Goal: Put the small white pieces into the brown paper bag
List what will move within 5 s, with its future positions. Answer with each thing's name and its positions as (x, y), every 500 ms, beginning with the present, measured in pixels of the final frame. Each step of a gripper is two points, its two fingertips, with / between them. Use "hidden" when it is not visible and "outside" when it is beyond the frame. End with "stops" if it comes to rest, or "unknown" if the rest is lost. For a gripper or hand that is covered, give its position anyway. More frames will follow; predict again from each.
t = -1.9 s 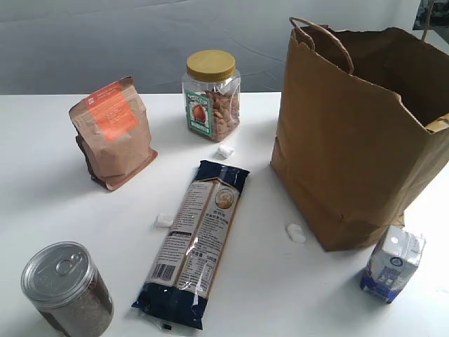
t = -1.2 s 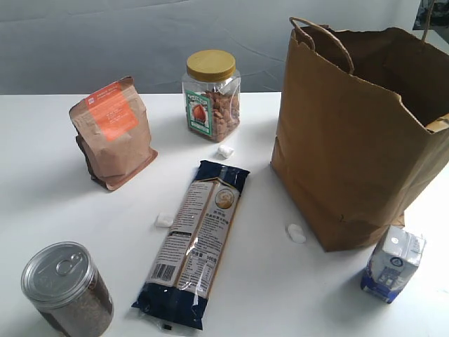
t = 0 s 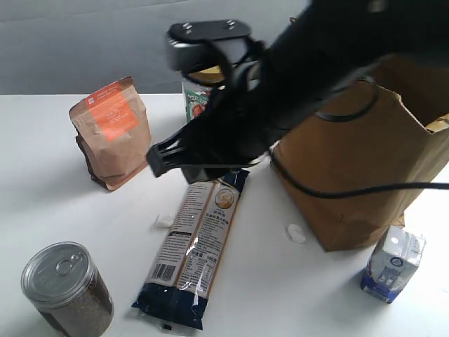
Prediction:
small white piece: (164, 220) (164, 220) (163, 223) (152, 211) hidden hidden hidden hidden hidden hidden hidden
robot's right gripper: (187, 173)/(204, 166) (149, 209)/(180, 196) (145, 224)/(173, 212) (154, 219)/(161, 216) (132, 195)/(140, 190) (314, 56)/(324, 54) (386, 63)/(426, 62) (425, 23)/outside (303, 182)/(303, 182) (269, 259)/(273, 257) (275, 254)/(299, 249)

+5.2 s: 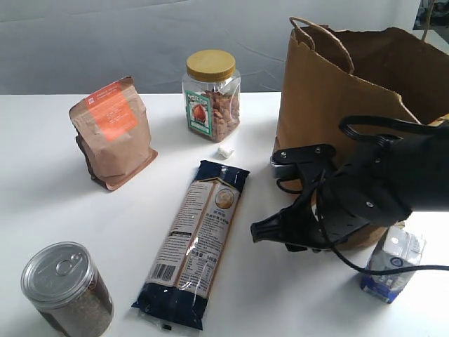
large brown paper bag with handles: (362, 132) (361, 128) (360, 125) stops
robot's right gripper: (284, 240)/(308, 236) (281, 239)/(303, 236) (271, 230)/(292, 227) (268, 241)/(272, 240) (226, 205)/(231, 204) (334, 60)/(339, 60) (410, 17)/(414, 18) (374, 50)/(407, 51) (355, 23)/(395, 21) (194, 161)/(228, 153) (163, 132)/(196, 129)

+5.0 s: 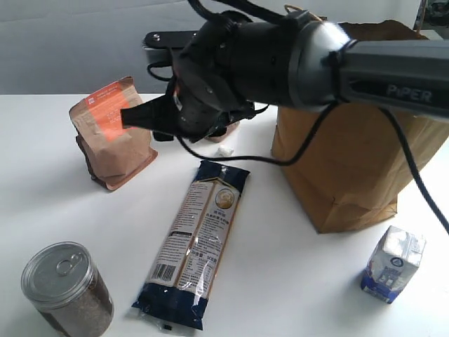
small white piece: (225, 151) (225, 151) (225, 151) (225, 151) hidden (220, 136) hidden hidden hidden hidden hidden
robot's right gripper: (163, 132)/(196, 129) (199, 123)/(227, 126) (201, 136)/(226, 139) (213, 149)/(237, 151) (220, 151)/(229, 152) (194, 130)/(205, 129) (158, 84)/(175, 80) (362, 8)/(385, 5) (434, 14)/outside (381, 54)/(415, 53) (417, 47)/(433, 47)

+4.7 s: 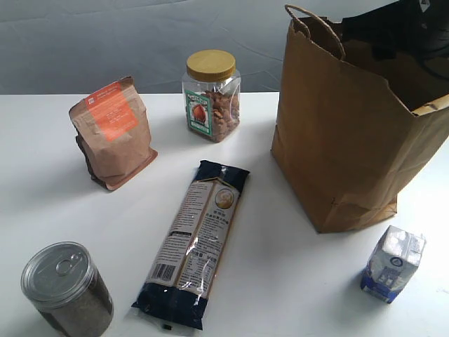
robot's right gripper: (377, 54)/(419, 53) (435, 47)/(435, 47) outside outside outside outside outside outside outside stops

